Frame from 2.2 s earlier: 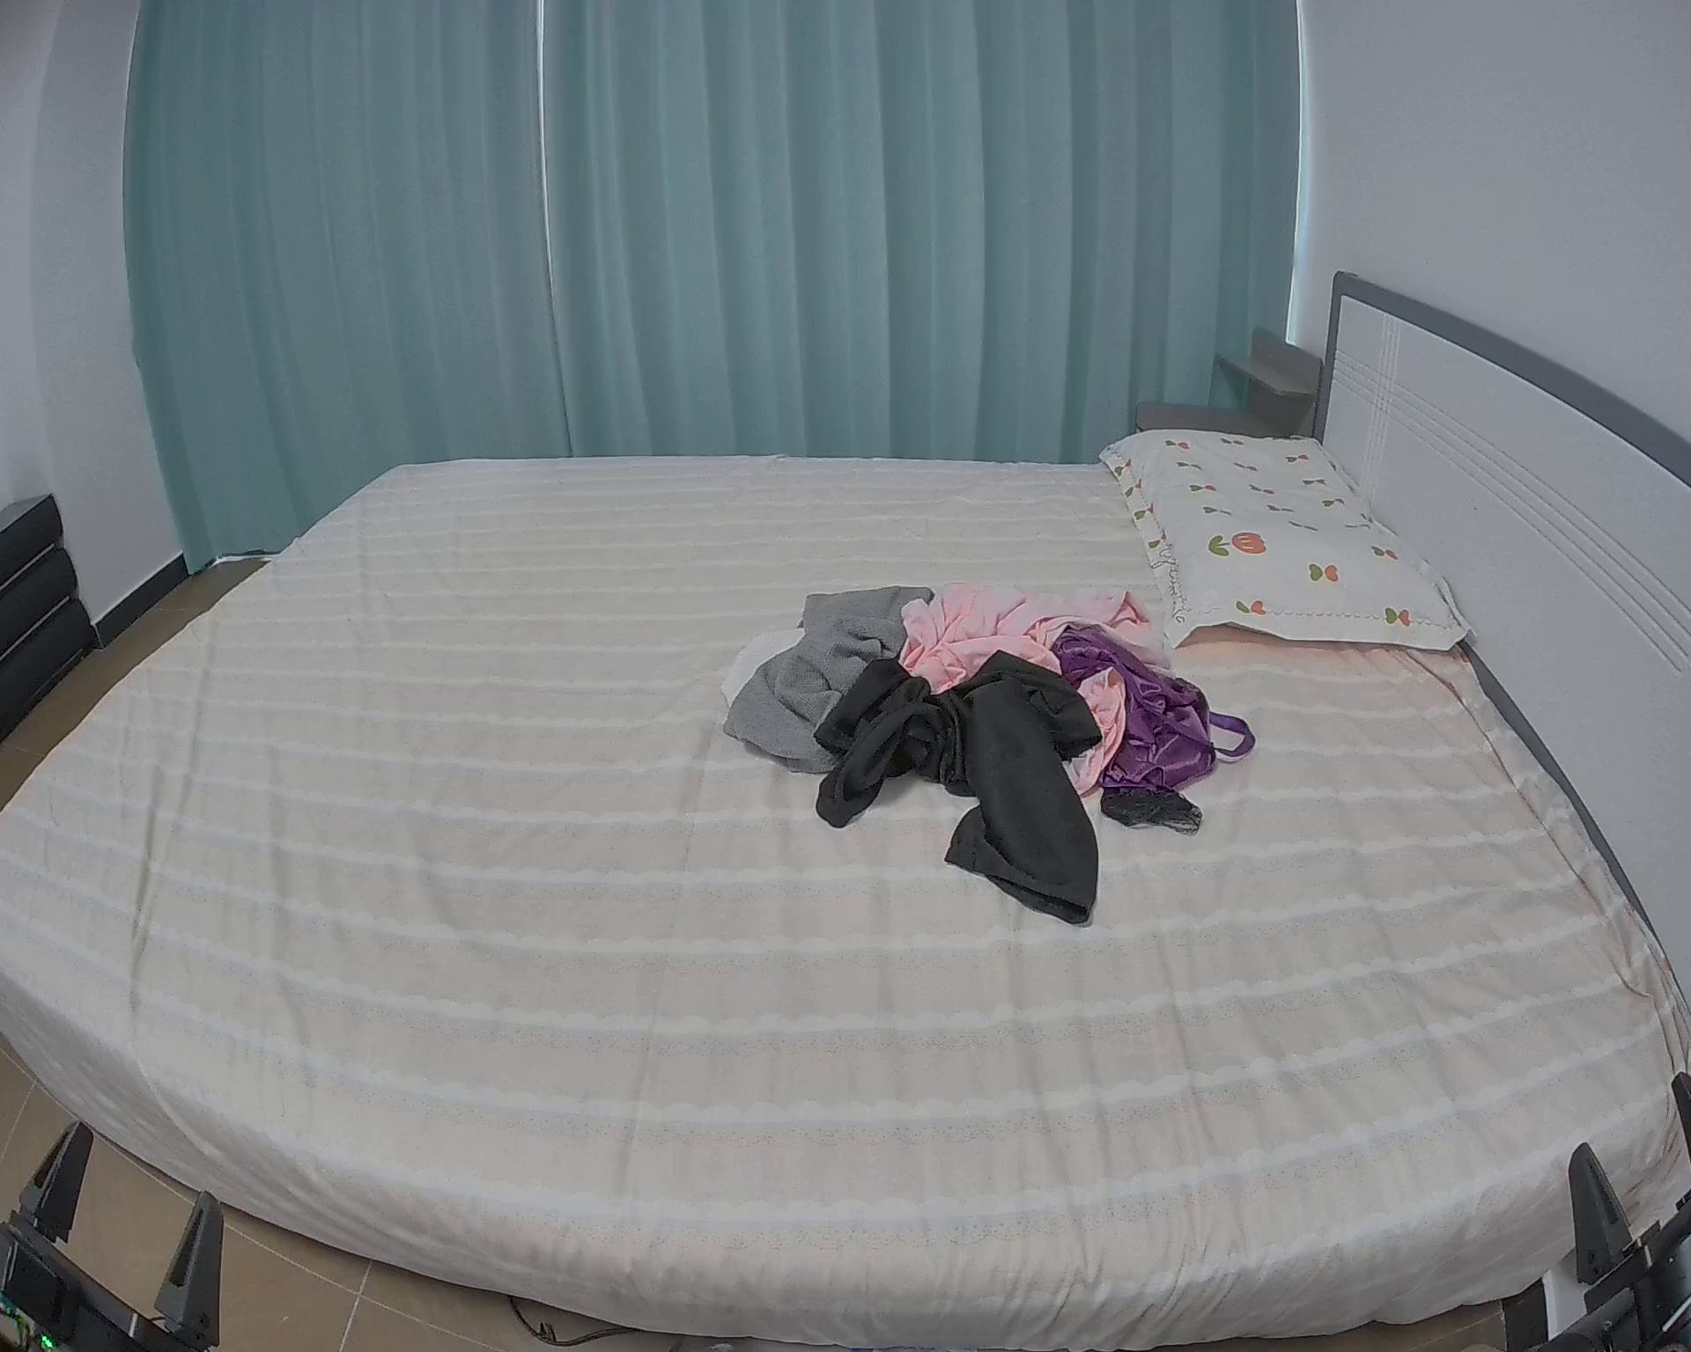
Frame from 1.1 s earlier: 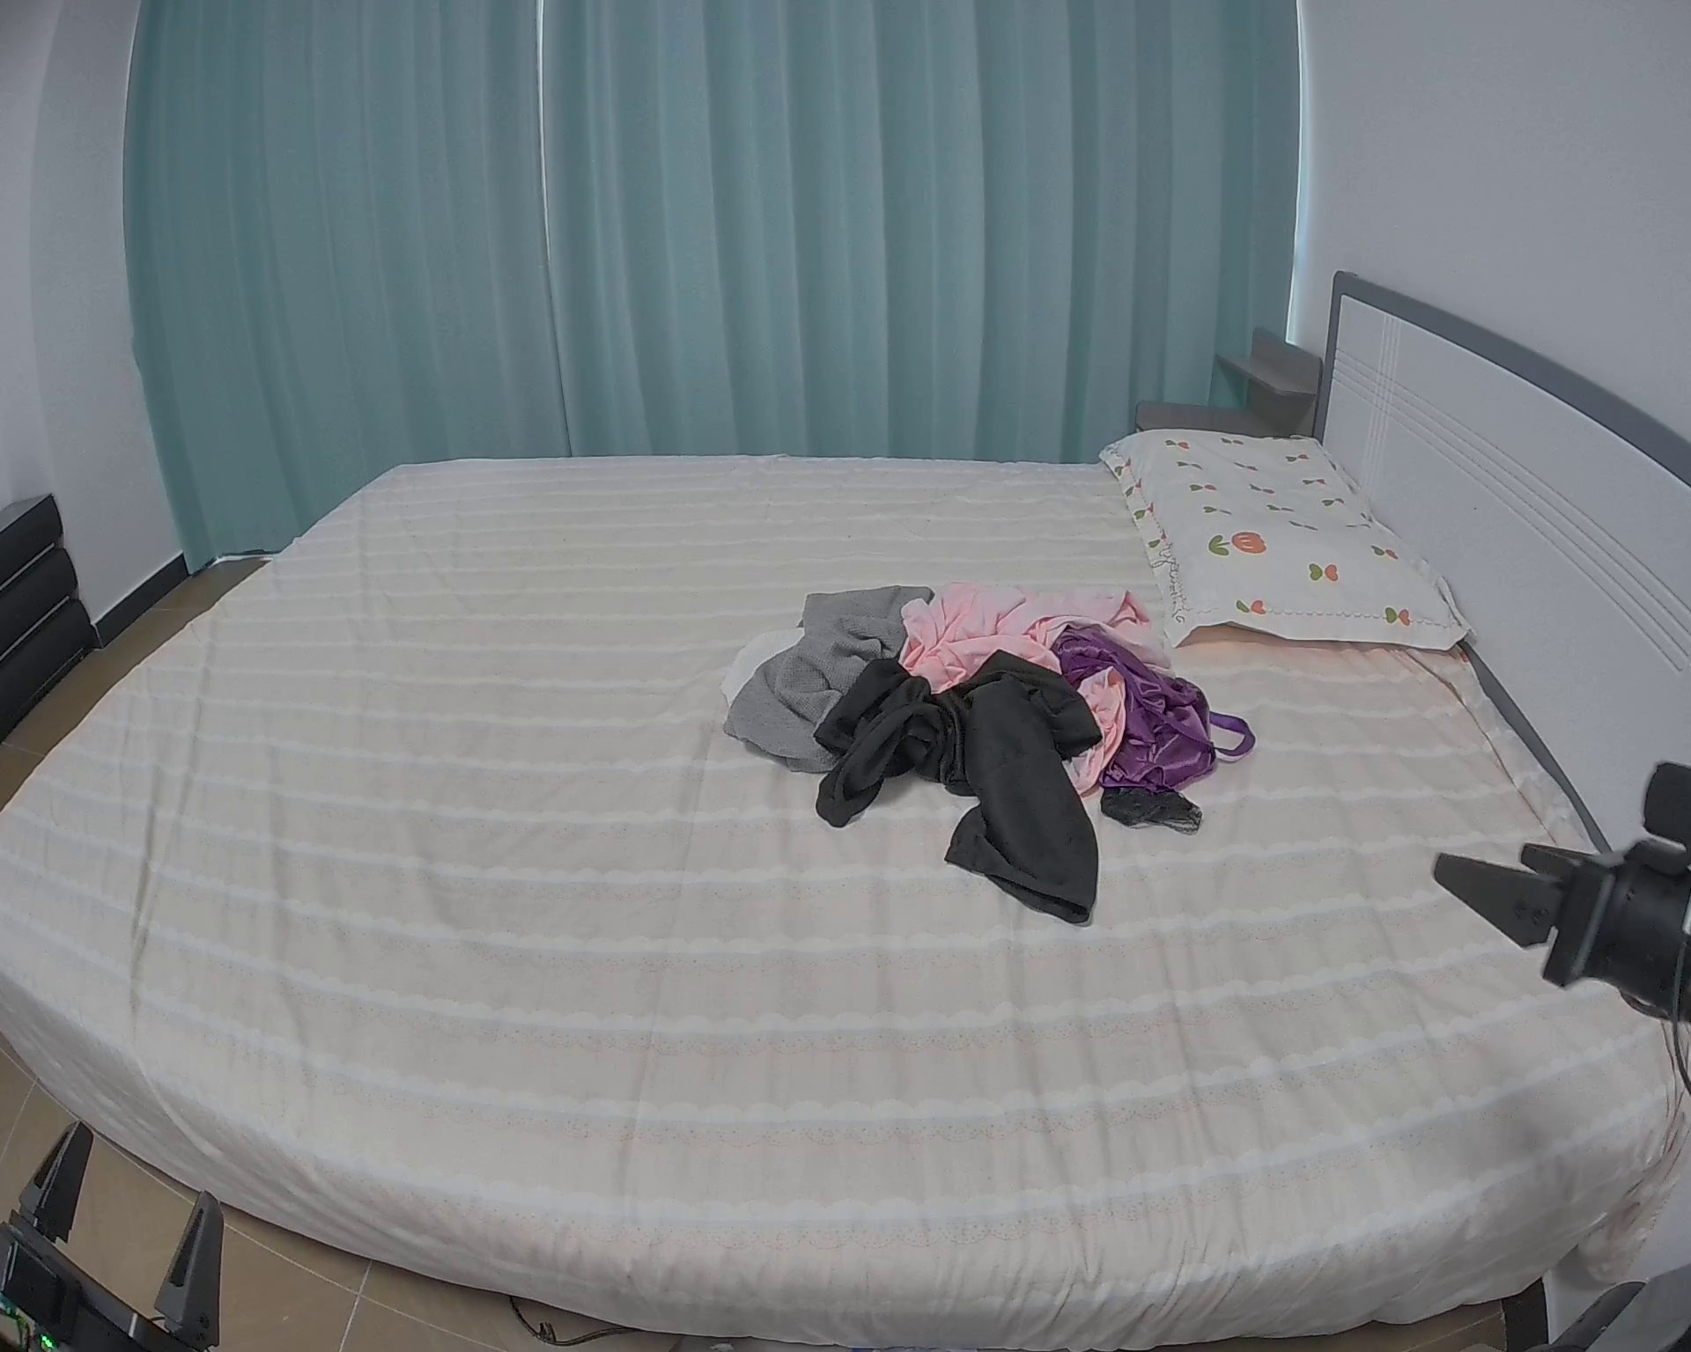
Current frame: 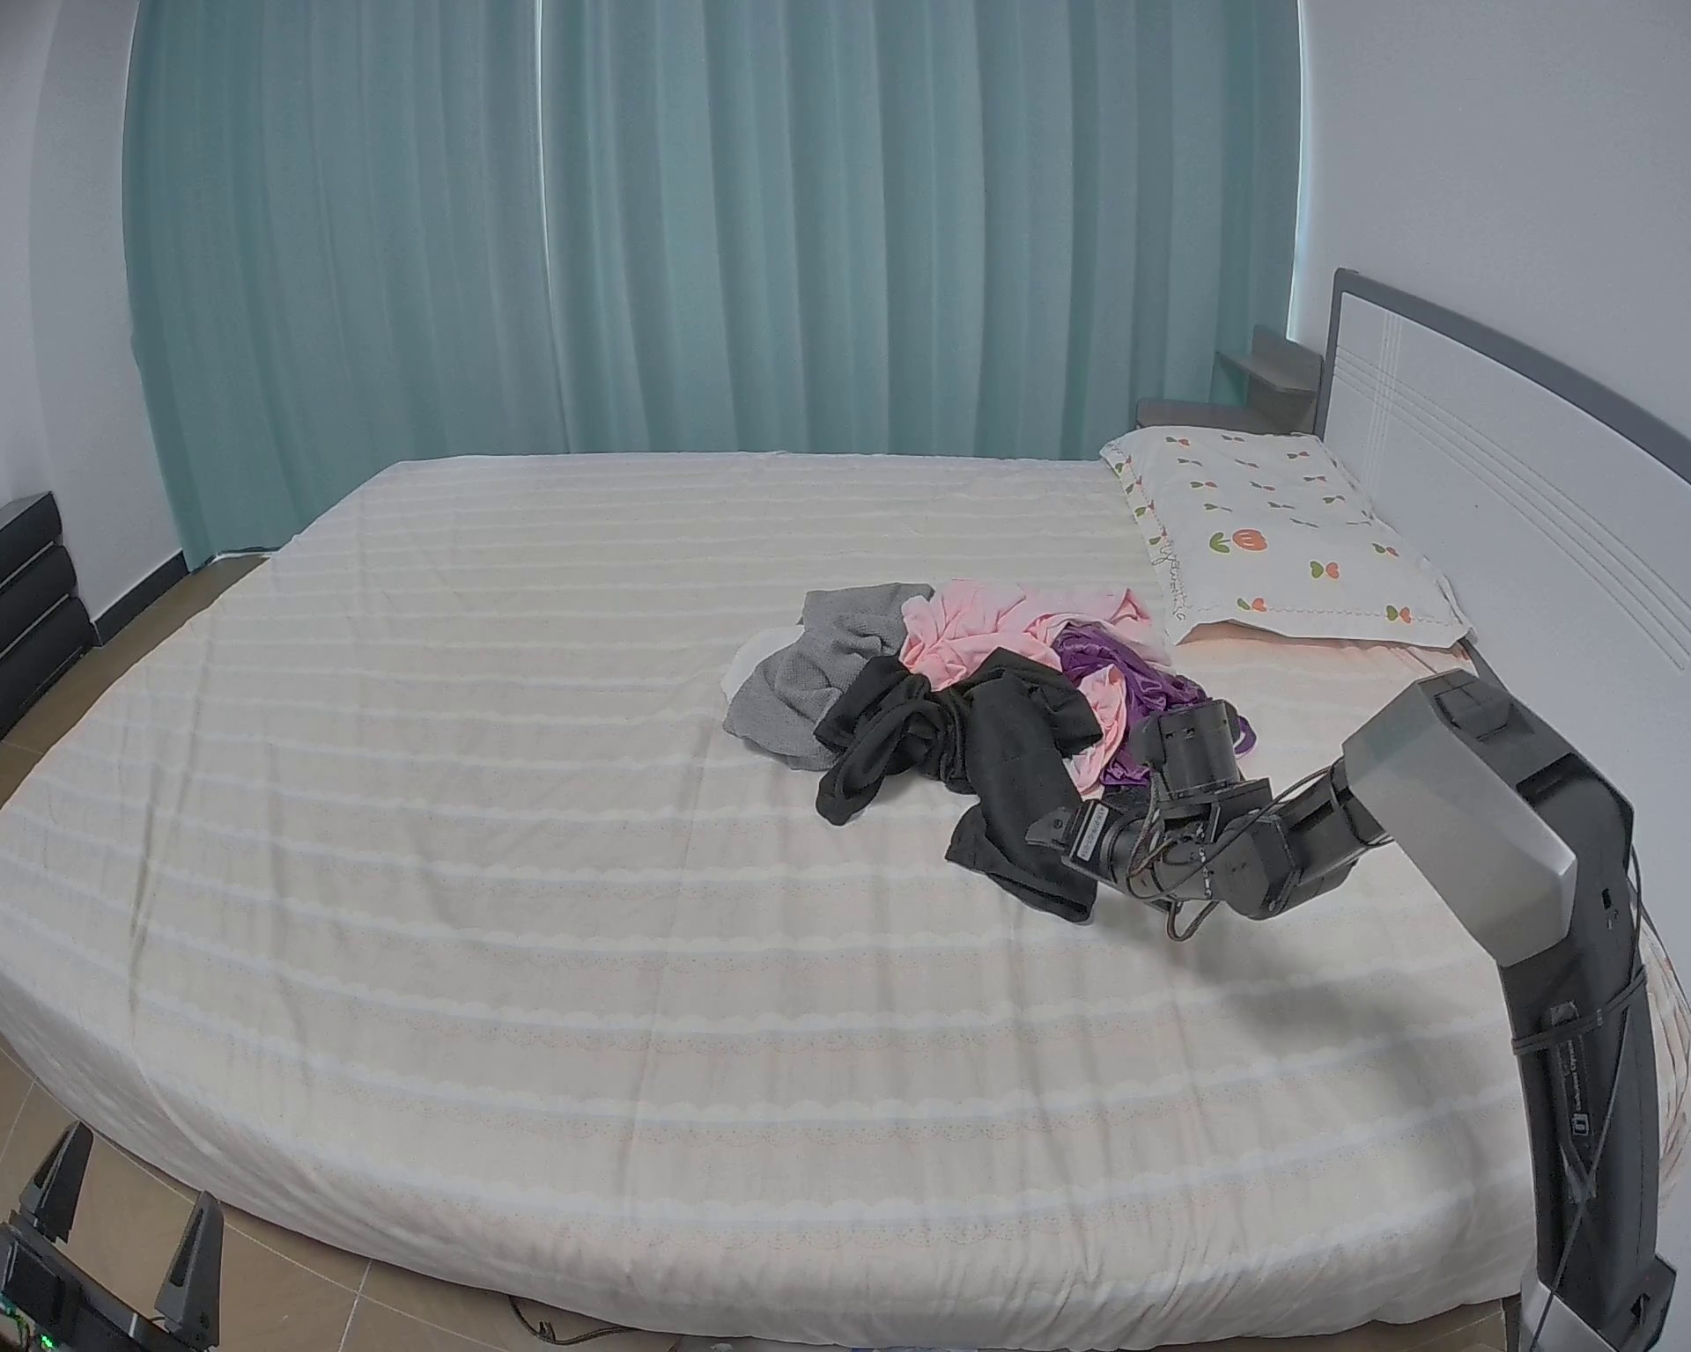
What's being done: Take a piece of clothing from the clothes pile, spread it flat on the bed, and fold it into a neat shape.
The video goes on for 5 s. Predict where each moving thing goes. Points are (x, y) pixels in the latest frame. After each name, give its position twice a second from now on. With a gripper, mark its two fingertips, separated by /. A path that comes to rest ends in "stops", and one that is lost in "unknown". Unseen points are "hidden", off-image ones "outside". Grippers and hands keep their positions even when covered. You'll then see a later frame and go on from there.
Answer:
black T-shirt: (978, 755) (978, 755) (985, 757) (991, 769) (996, 819) (1011, 837) (1032, 822) (1049, 808) stops
robot's left gripper: (86, 1127)/(206, 1195) (86, 1127)/(206, 1195) (86, 1127)/(206, 1195) (86, 1127)/(207, 1195) (88, 1127)/(210, 1198) (10, 1011)/(83, 1065) (183, 936)/(271, 980) (409, 975)/(527, 1010) (598, 959)/(721, 984) (723, 907)/(838, 939) (782, 841)/(891, 875)
robot's right gripper: (1039, 836)/(1126, 881) (1016, 839)/(1094, 889) (1056, 865)/(1061, 869) (1078, 869)/(1083, 873) (1076, 747)/(1081, 752) (1084, 700)/(1090, 705) (1119, 630)/(1124, 636) (1135, 612)/(1139, 618) stops

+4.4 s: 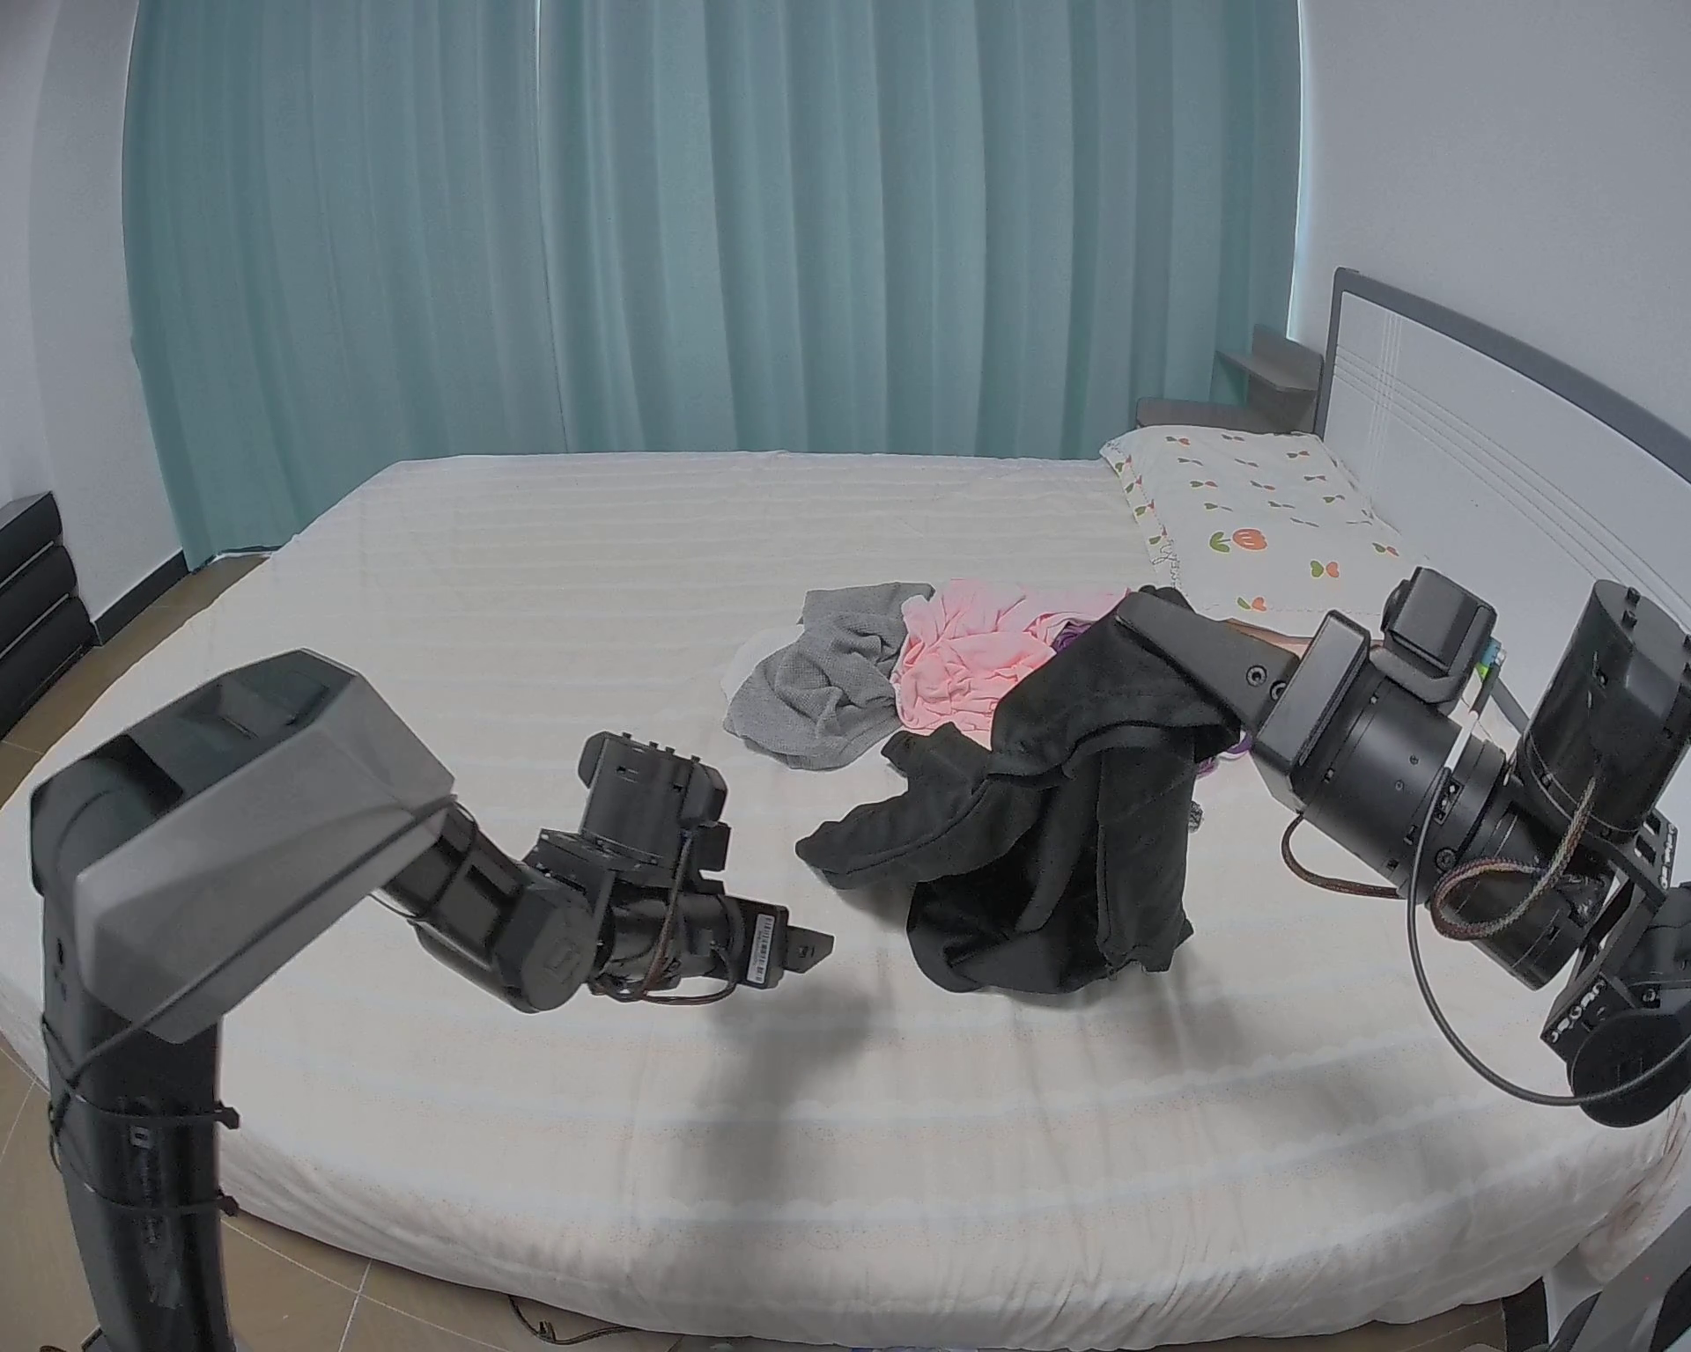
black T-shirt: (1049, 805) (1054, 808) (1060, 810) (1045, 830) (996, 750) (946, 769) (902, 898) (874, 912) (884, 901) (903, 891) (922, 882)
robot's left gripper: (703, 915)/(821, 941) (774, 850)/(884, 884) (819, 854)/(878, 871) (793, 846)/(800, 847) (653, 685)/(661, 682) (555, 628)/(563, 622) (608, 831)/(616, 826) (616, 870)/(624, 865) (620, 859)/(627, 854) (616, 843)/(623, 837) (613, 834)/(619, 829)
robot's right gripper: (1133, 610)/(1137, 616) (1126, 614)/(1130, 619) (1145, 609)/(1148, 615) (1163, 637)/(1167, 642) (1198, 484)/(1203, 489) (1216, 524)/(1221, 530) (1194, 766)/(1199, 770) (1188, 820)/(1193, 824) (1197, 810)/(1202, 814) (1192, 810)/(1197, 815) (1195, 789)/(1200, 794)

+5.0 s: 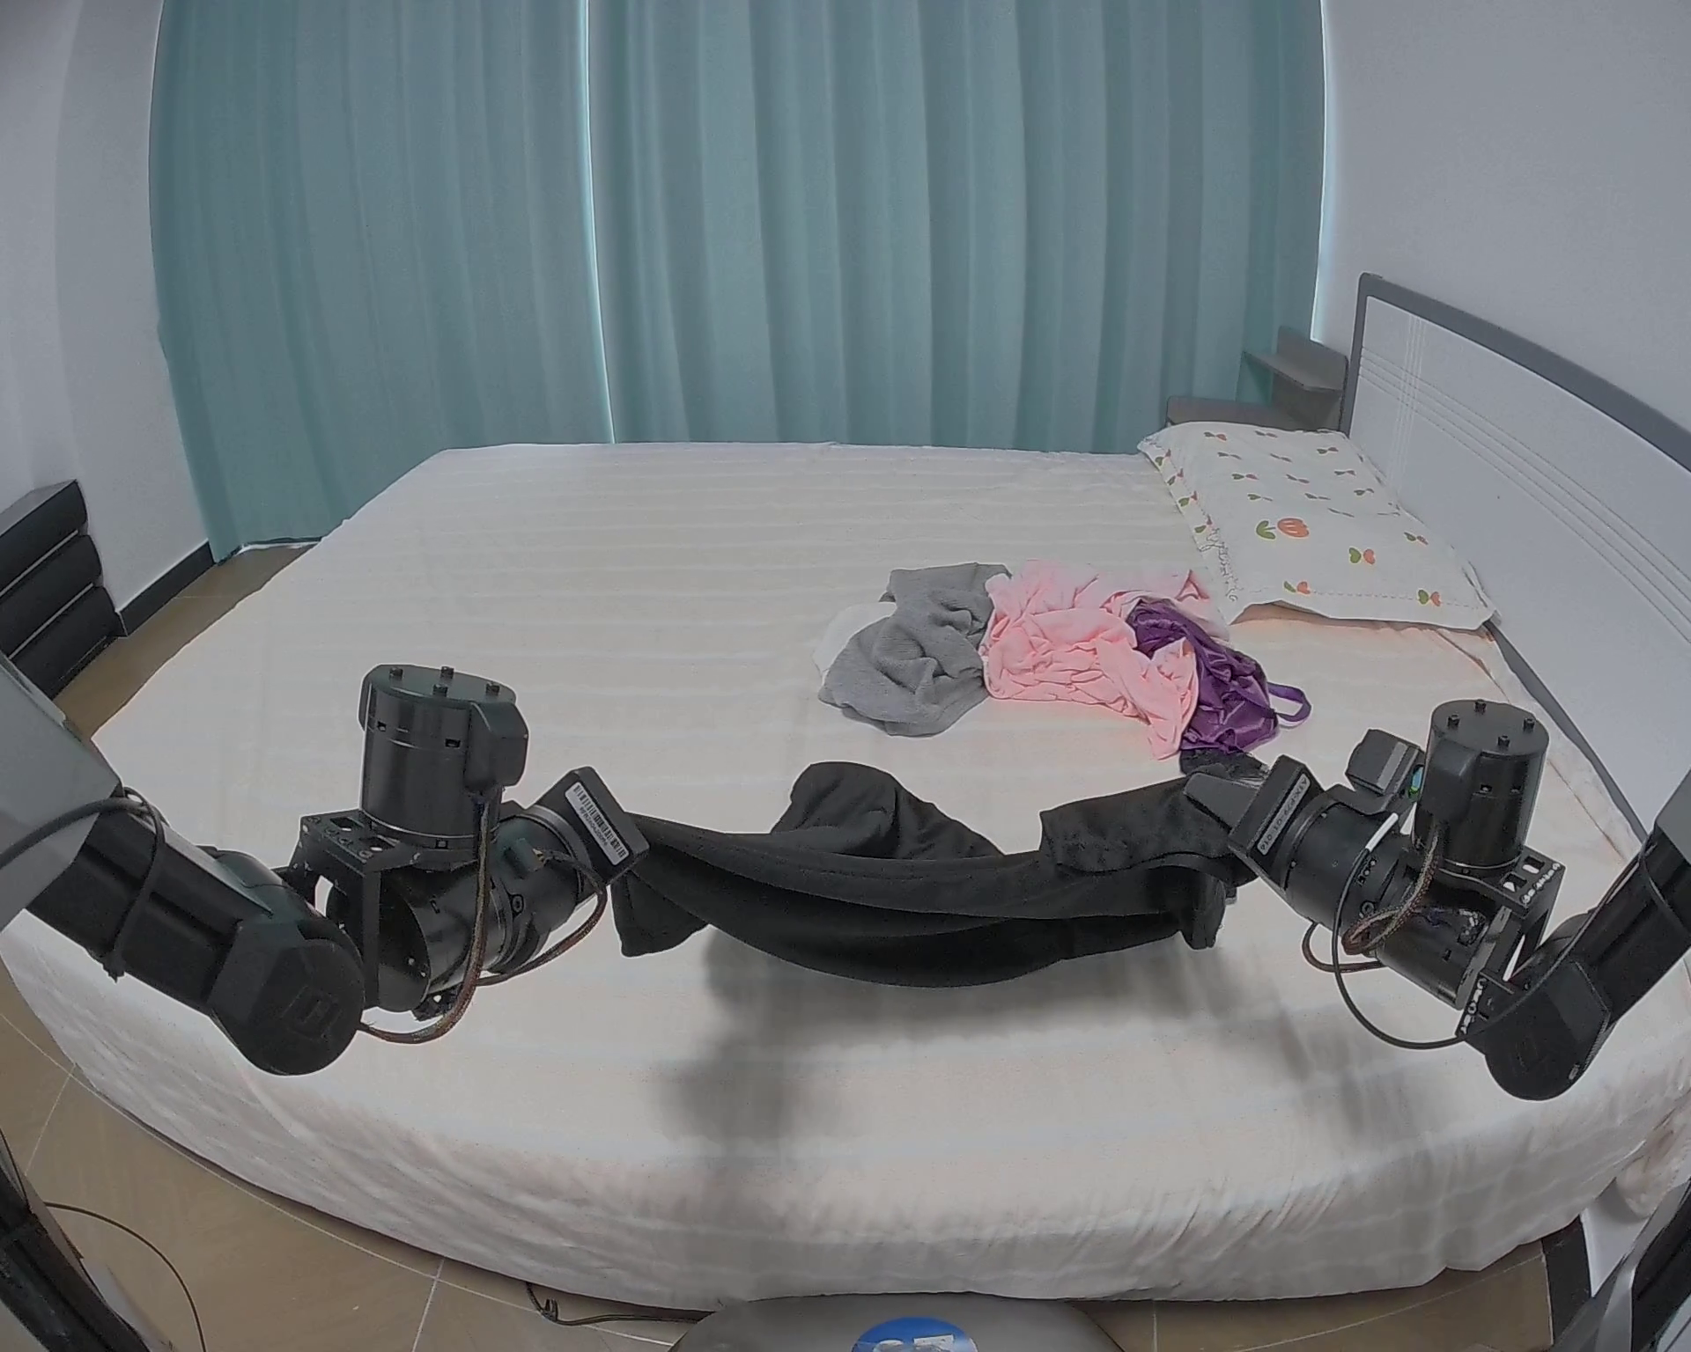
black T-shirt: (922, 882) (944, 892) (966, 901) (988, 911) (1000, 916) (1012, 922) (1000, 869) (967, 791) (951, 803) (941, 893) (936, 965)
robot's left gripper: (613, 834)/(619, 829) (610, 831)/(618, 825) (609, 829)/(616, 823) (607, 832)/(614, 826) (607, 857)/(614, 851) (618, 890)/(626, 885) (567, 816)/(575, 810) (547, 600)/(555, 593) (626, 576)/(633, 570) (656, 661)/(663, 657) (681, 741)/(687, 737)
robot's right gripper: (1195, 789)/(1200, 794) (1193, 791)/(1198, 796) (1192, 789)/(1197, 794) (1190, 786)/(1194, 790) (1194, 801)/(1198, 805) (1266, 814)/(1270, 819) (1427, 701)/(1429, 707) (1436, 401)/(1439, 410) (1282, 413)/(1287, 419) (1191, 514)/(1197, 519) (1145, 637)/(1150, 641)

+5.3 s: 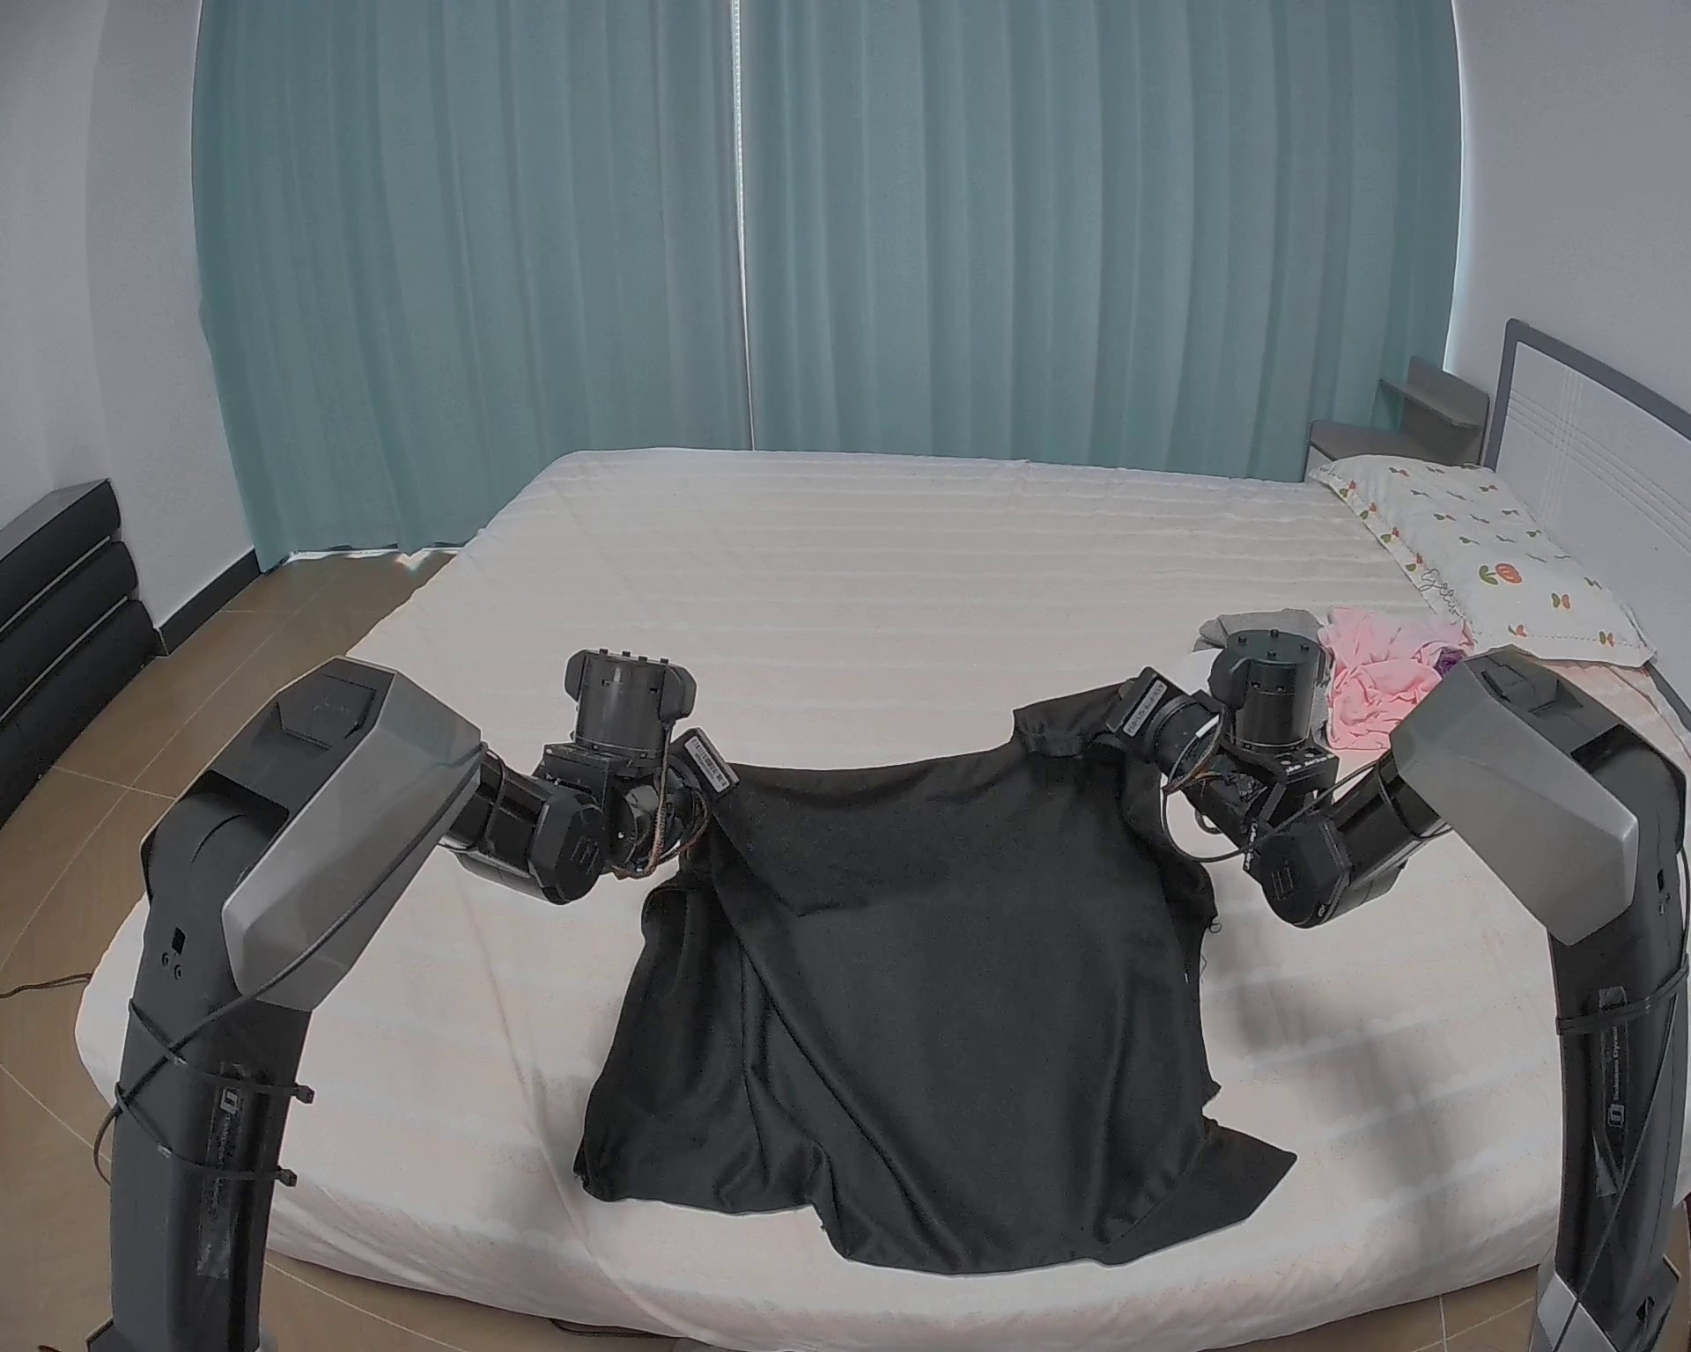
robot's left gripper: (687, 786)/(693, 781) (638, 823)/(722, 759) (585, 813)/(666, 747) (580, 850)/(662, 780) (553, 880)/(624, 790) (586, 896)/(641, 791) (596, 925)/(652, 823) (596, 930)/(652, 828) (595, 935)/(652, 834) stops
robot's right gripper: (1131, 694)/(1136, 698) (1085, 705)/(1163, 758) (1148, 690)/(1220, 748) (1141, 731)/(1207, 794) (1087, 762)/(1157, 831) (1058, 775)/(1129, 843) (1046, 759)/(1114, 826) (1072, 648)/(1129, 717) (1133, 687)/(1190, 757) (1165, 773)/(1226, 838) (1173, 843)/(1202, 865)

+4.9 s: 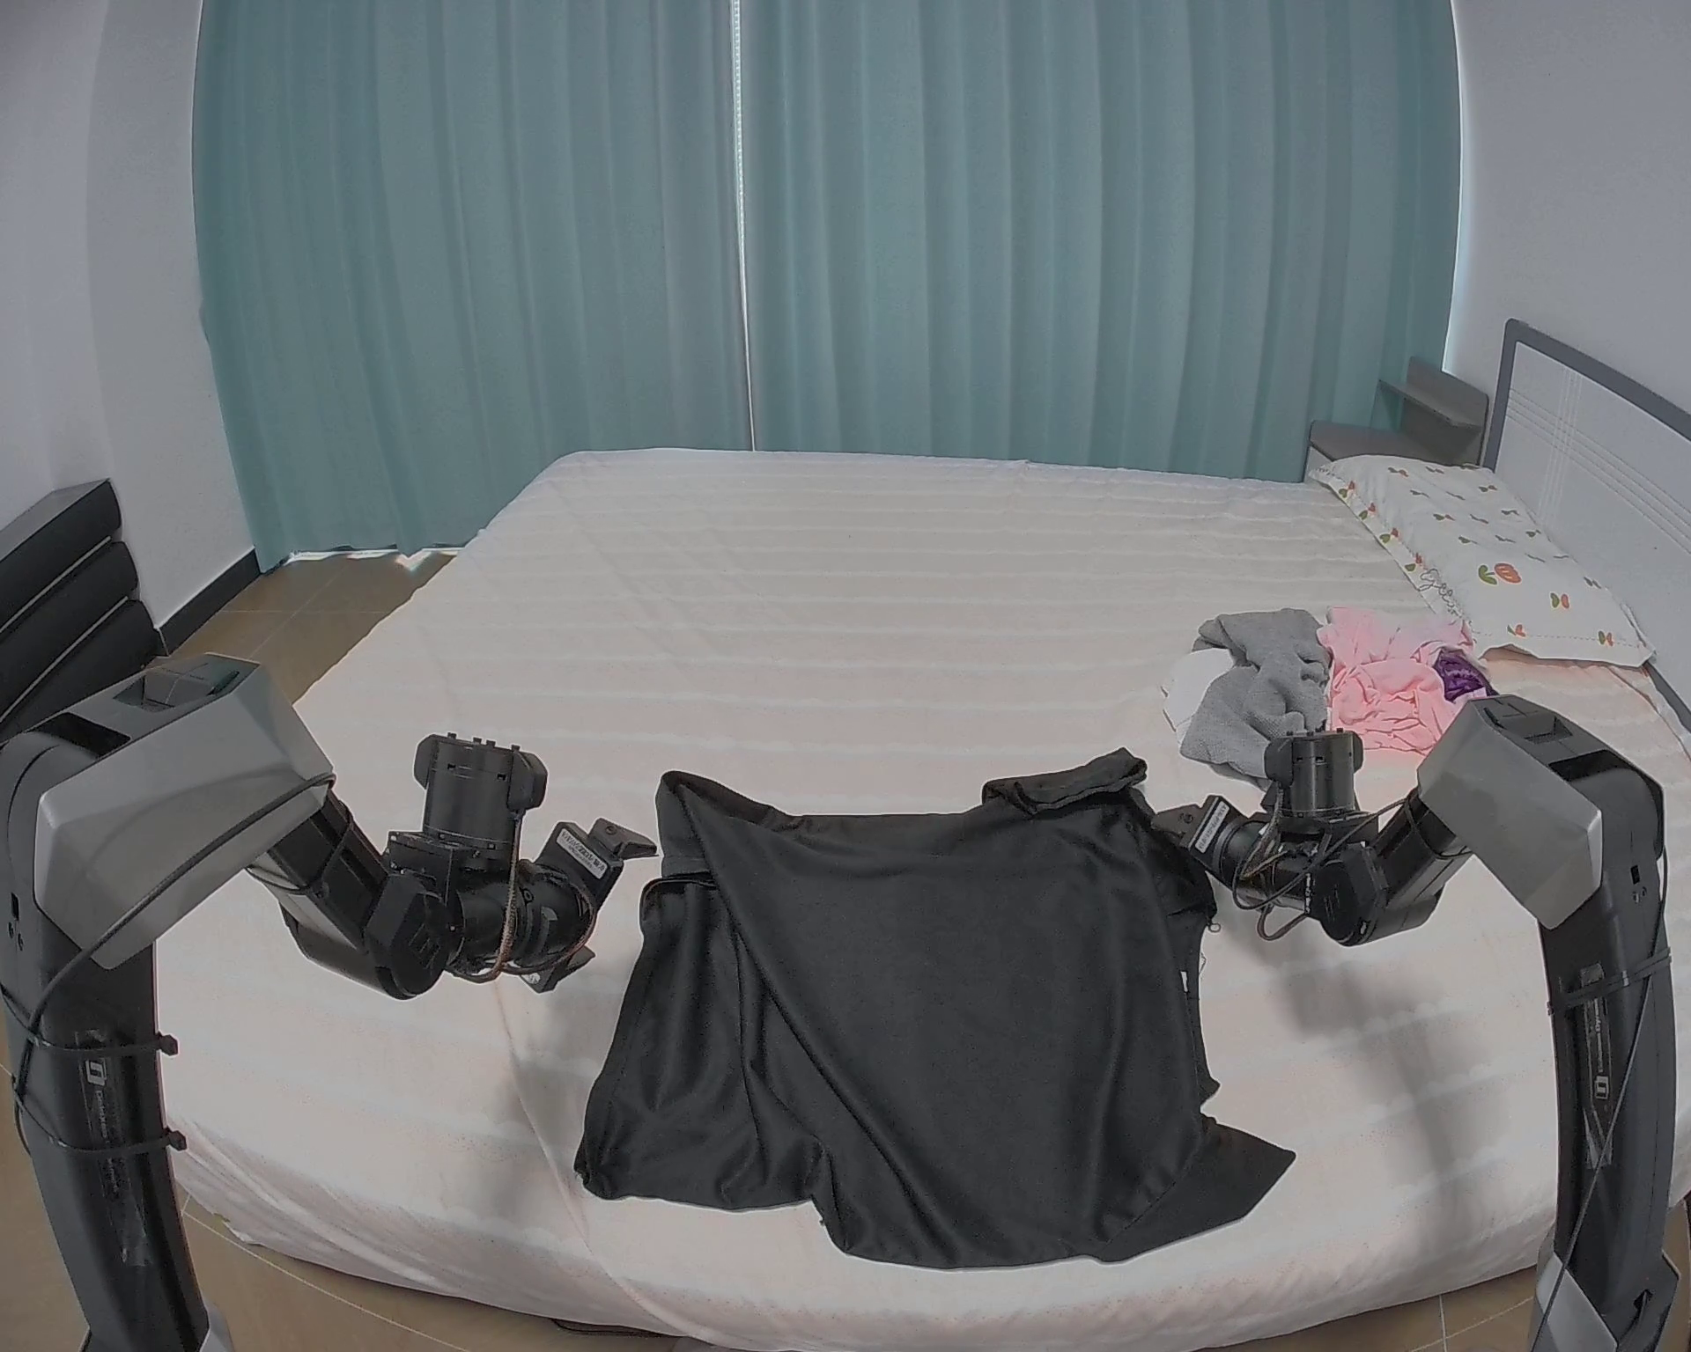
black T-shirt: (927, 1017) (931, 1015) (936, 1013) (938, 1011) (921, 990) (884, 948) (868, 950) (867, 965) (867, 969) (867, 969) (868, 954)
robot's left gripper: (590, 948)/(649, 848) (592, 880)/(654, 785) (626, 835)/(695, 757) (647, 838)/(709, 771) (617, 765)/(621, 761) (530, 659)/(534, 655) (542, 699)/(546, 695) (535, 772)/(587, 723) (488, 831)/(561, 760) (482, 994)/(560, 908) (499, 1076)/(580, 991)
robot's right gripper: (1162, 824)/(1215, 867) (1223, 788)/(1226, 791) (1232, 780)/(1236, 784) (1223, 787)/(1227, 790) (1218, 788)/(1222, 791) (1206, 762)/(1209, 765) (1168, 781)/(1172, 784) (1147, 763)/(1207, 811) (1184, 787)/(1249, 850) (1211, 906)/(1276, 971) (1230, 986)/(1295, 1049)

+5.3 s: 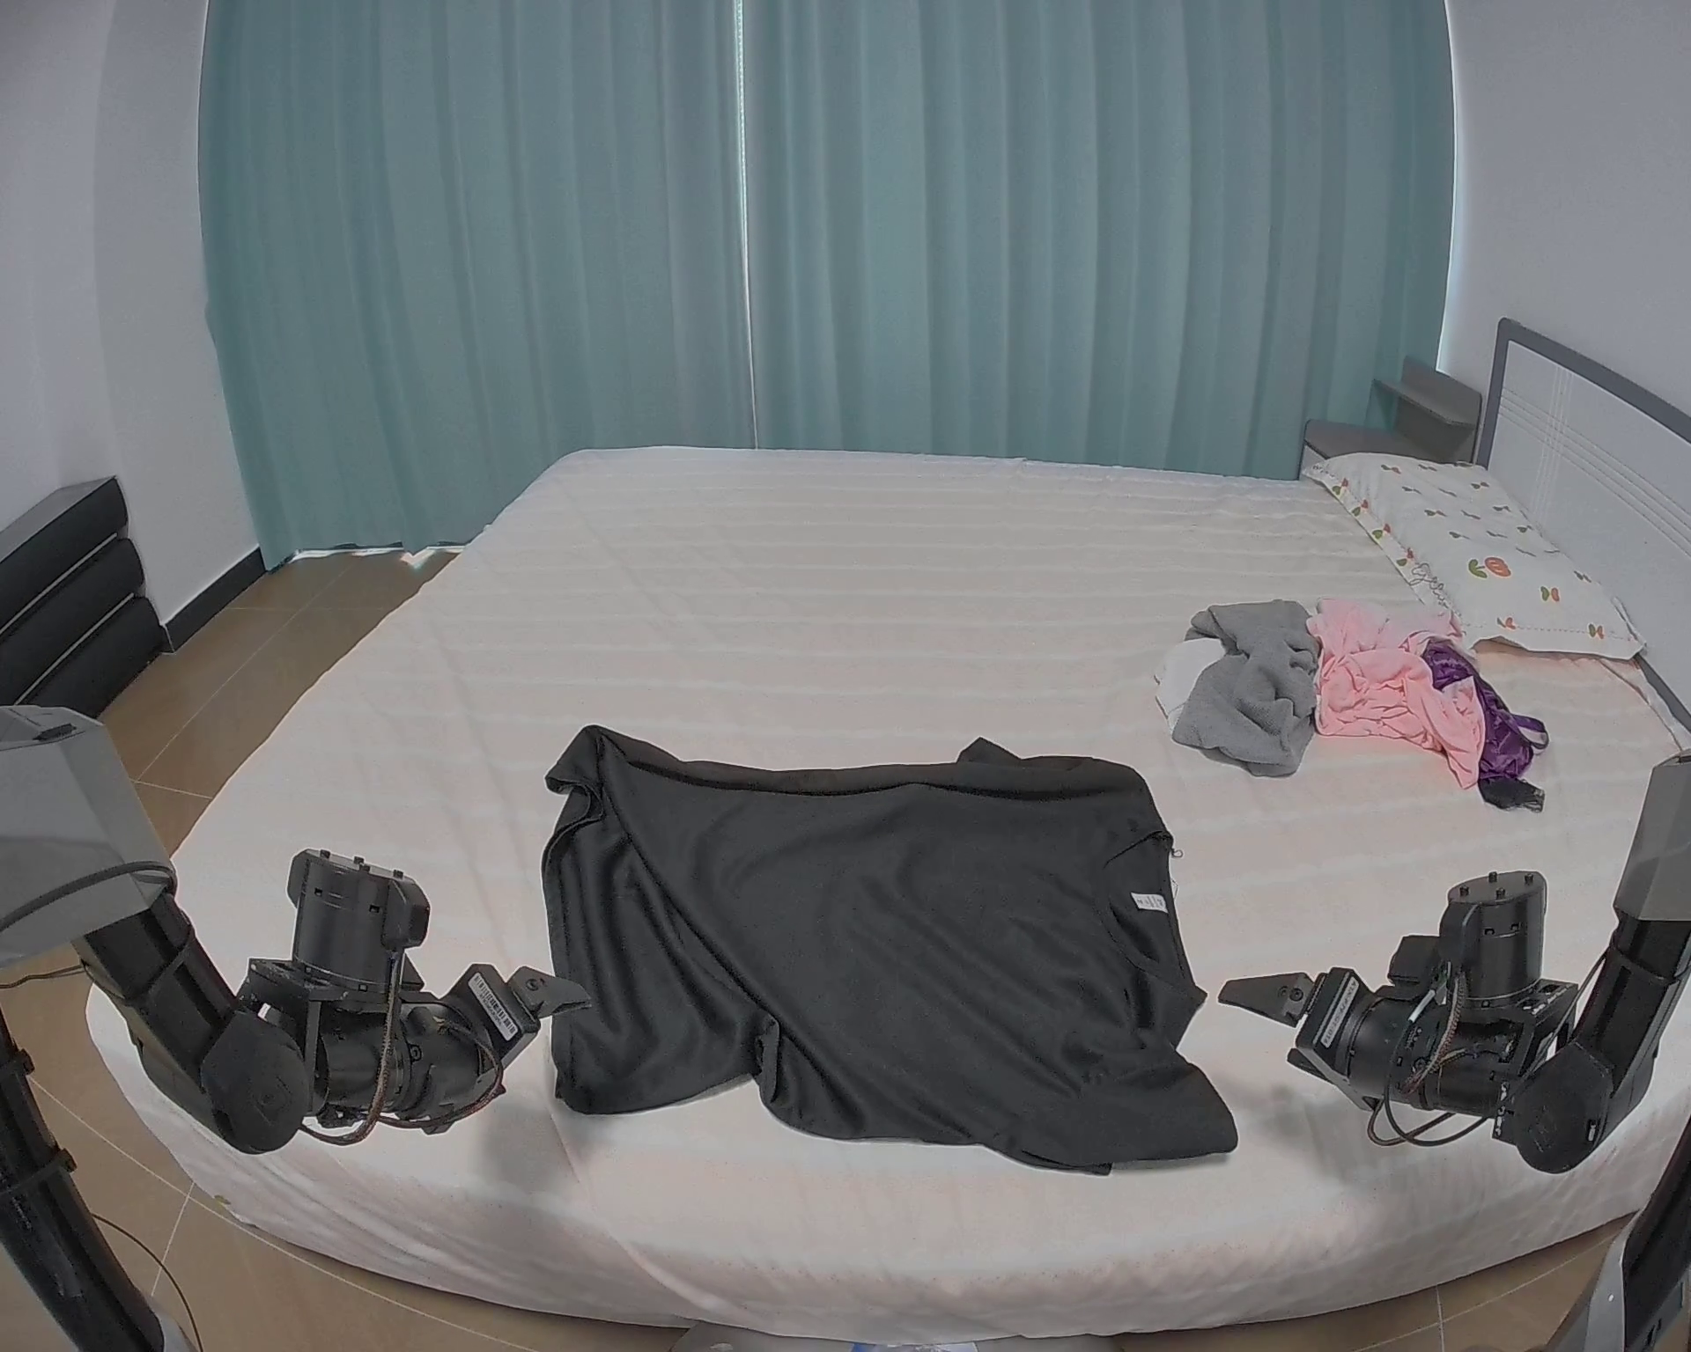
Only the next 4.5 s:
black T-shirt: (869, 943) (869, 916) (832, 922) (827, 929) (827, 929) (827, 929) (809, 931) (794, 934) stops
robot's left gripper: (501, 1081)/(582, 997) (516, 1085)/(596, 998) (518, 1097)/(602, 1014) (528, 1085)/(613, 1006) (524, 1081)/(609, 1006) (522, 1056)/(528, 1050) (404, 1036)/(410, 1032) (343, 1024)/(348, 1020) (343, 1023)/(348, 1019) (348, 1001)/(353, 997)
robot's right gripper: (1227, 993)/(1293, 1055) (1225, 996)/(1292, 1057) (1217, 1007)/(1285, 1067) (1212, 1012)/(1280, 1070) (1209, 1015)/(1277, 1073) (1205, 1022)/(1274, 1079) (1147, 1020)/(1220, 1074) (1089, 1014)/(1172, 1068) (1052, 992)/(1145, 1039) (1115, 910)/(1119, 913)

